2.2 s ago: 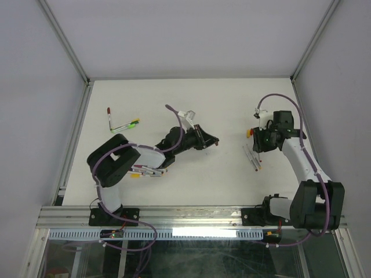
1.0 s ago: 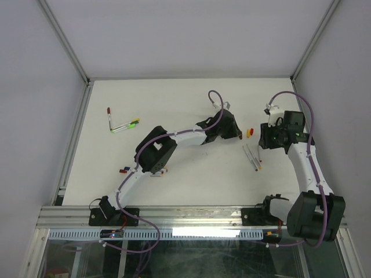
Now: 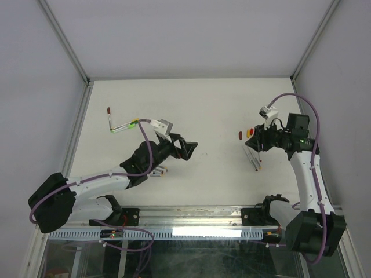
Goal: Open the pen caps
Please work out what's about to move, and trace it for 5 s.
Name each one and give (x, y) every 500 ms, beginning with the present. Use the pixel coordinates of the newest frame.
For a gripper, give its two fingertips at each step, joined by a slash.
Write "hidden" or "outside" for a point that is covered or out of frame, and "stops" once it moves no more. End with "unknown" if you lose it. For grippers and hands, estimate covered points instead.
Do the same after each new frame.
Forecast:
white pen with brown tip: (110, 120) (110, 120) (110, 120) (110, 120) hidden (110, 120) (110, 120) (110, 120) (116, 116) (150, 116) (197, 130)
brown pen cap: (108, 111) (108, 111) (108, 111) (108, 111) hidden hidden hidden hidden hidden (148, 102) (199, 114)
robot's left gripper: (180, 134)/(196, 142) (155, 130)/(174, 134) (143, 128)/(162, 130) (133, 126)/(152, 126) (114, 124)/(130, 119) (105, 116)/(115, 112) (107, 124)/(113, 121) (108, 123)/(109, 123) (108, 115)/(109, 115) (156, 118)/(157, 118) (199, 135)/(200, 135)
robot's right gripper: (246, 143)/(251, 139) (233, 138)/(236, 131) (231, 142)/(234, 135) (231, 142)/(235, 135) (231, 142)/(235, 135) (231, 142)/(234, 136) (231, 143)/(234, 136) (231, 143)/(234, 136) (228, 145)/(230, 138) (219, 143)/(221, 139) (209, 136)/(211, 131)

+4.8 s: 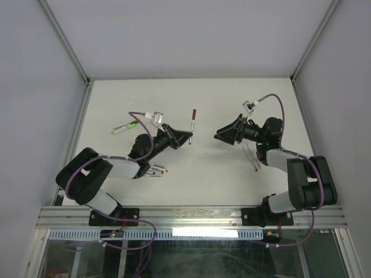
white pen with brown tip: (192, 130) (207, 131) (210, 134) (212, 132) (215, 134) (216, 138) (215, 142) (213, 144) (211, 146) stops
brown pen cap: (194, 114) (209, 115) (210, 118) (210, 116) (210, 118) (210, 124) (208, 128) (205, 131) (203, 133) stops
robot's left gripper: (191, 132)/(191, 132) (207, 134)/(207, 134) (210, 137)/(211, 137) (205, 139)/(211, 140) (183, 127)/(194, 134) (183, 129)/(193, 129) (184, 130)/(195, 127) (182, 131)/(193, 124) stops
robot's right gripper: (214, 135)/(216, 131) (207, 133)/(209, 131) (207, 132)/(208, 131) (209, 130)/(209, 130) (213, 132)/(213, 132) (215, 138)/(215, 138) (213, 141)/(213, 141) (210, 143)/(210, 143) (208, 145)/(208, 145) stops

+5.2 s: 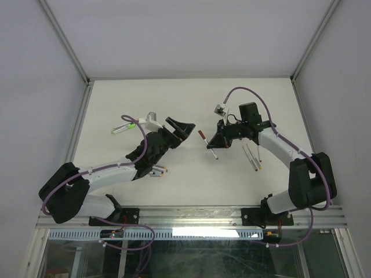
white pen with brown tip: (210, 147) (210, 147) (212, 147) (212, 146) (214, 146) (218, 148) (222, 149) (234, 155) (245, 160) stops
brown pen cap: (202, 134) (202, 134) (203, 135) (204, 134) (195, 129) (177, 119) (162, 111) (171, 122) (182, 134) (206, 140) (216, 145)
robot's left gripper: (184, 133)/(194, 125) (195, 130)/(203, 123) (204, 131)/(206, 130) (205, 132)/(206, 131) (203, 127)/(204, 126) (162, 92)/(163, 91) (161, 109)/(162, 108) (170, 122)/(170, 122) (182, 129)/(183, 129) (208, 137)/(209, 136) (217, 142)/(218, 142)
robot's right gripper: (207, 146)/(207, 146) (207, 146)/(207, 146) (208, 145)/(208, 145) (207, 147)/(209, 143) (206, 145)/(207, 145) (206, 146)/(206, 146) (222, 155)/(222, 155) (245, 163)/(245, 162) (245, 164)/(247, 162) (244, 164)/(247, 162) (242, 161)/(247, 159)

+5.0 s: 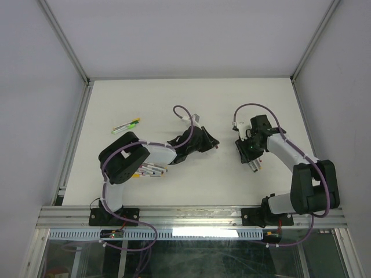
brown pen cap: (216, 145) (222, 141) (229, 137) (231, 137) (231, 137) (232, 136) (236, 133) (236, 133) hidden hidden hidden
robot's left gripper: (217, 143)/(218, 142) (225, 138)/(226, 138) (232, 135)/(233, 134) (231, 135)/(234, 134) (229, 134)/(236, 132) (227, 133)/(237, 130) (211, 125)/(223, 125) (159, 116)/(175, 122) (147, 125)/(164, 128) (143, 140)/(157, 135) (148, 156)/(162, 149)
robot's right gripper: (242, 162)/(247, 159) (247, 154)/(252, 152) (249, 152)/(255, 149) (249, 152)/(255, 149) (249, 152)/(254, 149) (248, 152)/(254, 149) (246, 150)/(252, 148) (236, 151)/(241, 147) (220, 151)/(222, 145) (199, 169)/(199, 161) (198, 167)/(199, 159)

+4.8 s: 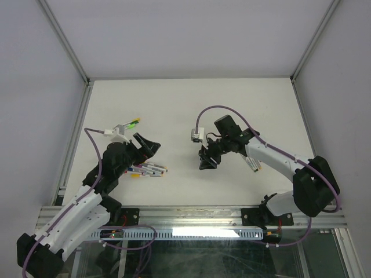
white pen with yellow tip: (154, 165) (154, 165) (154, 165) (154, 165) (154, 164) (155, 164) (155, 163) (156, 160) (171, 152) (183, 146) (185, 145)
yellow pen cap: hidden hidden (141, 160) (141, 160) (141, 160) (141, 160) (141, 159) (142, 156) (159, 147) (170, 141) (173, 139)
robot's left gripper: (147, 151)/(159, 144) (137, 143)/(153, 136) (121, 125)/(140, 119) (111, 133)/(133, 127) (102, 135)/(123, 127) (102, 134)/(123, 127) (102, 134)/(123, 127) (103, 134)/(124, 128) (104, 134)/(125, 128) (114, 135)/(134, 130) (136, 140)/(153, 136)
robot's right gripper: (199, 168)/(200, 160) (187, 165)/(188, 157) (172, 163)/(174, 156) (161, 160)/(163, 154) (159, 167)/(160, 163) (159, 169)/(161, 163) (160, 165)/(161, 162) (161, 162)/(162, 161) (175, 154)/(176, 153) (190, 149)/(191, 147) (189, 147)/(189, 146)

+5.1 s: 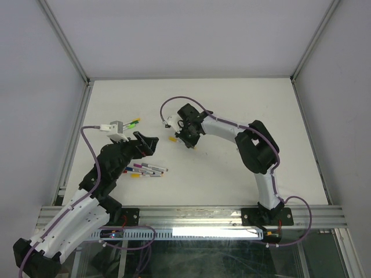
white pen with yellow tip: (185, 144) (191, 144) (196, 143) (194, 143) (193, 143) (194, 145) (196, 146) (198, 144) (222, 155) (241, 162) (242, 163)
yellow pen cap: (173, 139) (180, 137) (185, 135) (184, 135) (183, 134) (184, 135) (186, 134) (180, 130) (160, 126) (147, 125) (158, 134)
robot's left gripper: (141, 140)/(157, 138) (162, 144)/(173, 140) (175, 141)/(183, 134) (180, 138)/(187, 131) (183, 133)/(184, 131) (185, 131)/(185, 131) (189, 128)/(189, 128) (177, 117)/(178, 117) (144, 96)/(144, 95) (146, 119)/(146, 118) (159, 128)/(160, 128)
robot's right gripper: (189, 145)/(189, 145) (199, 145)/(199, 145) (200, 145)/(200, 145) (197, 144)/(197, 144) (196, 144)/(196, 144) (193, 145)/(197, 141) (188, 147)/(190, 144) (187, 142)/(187, 142) (213, 158)/(214, 157) (239, 164)/(240, 163) (239, 164)/(241, 162)

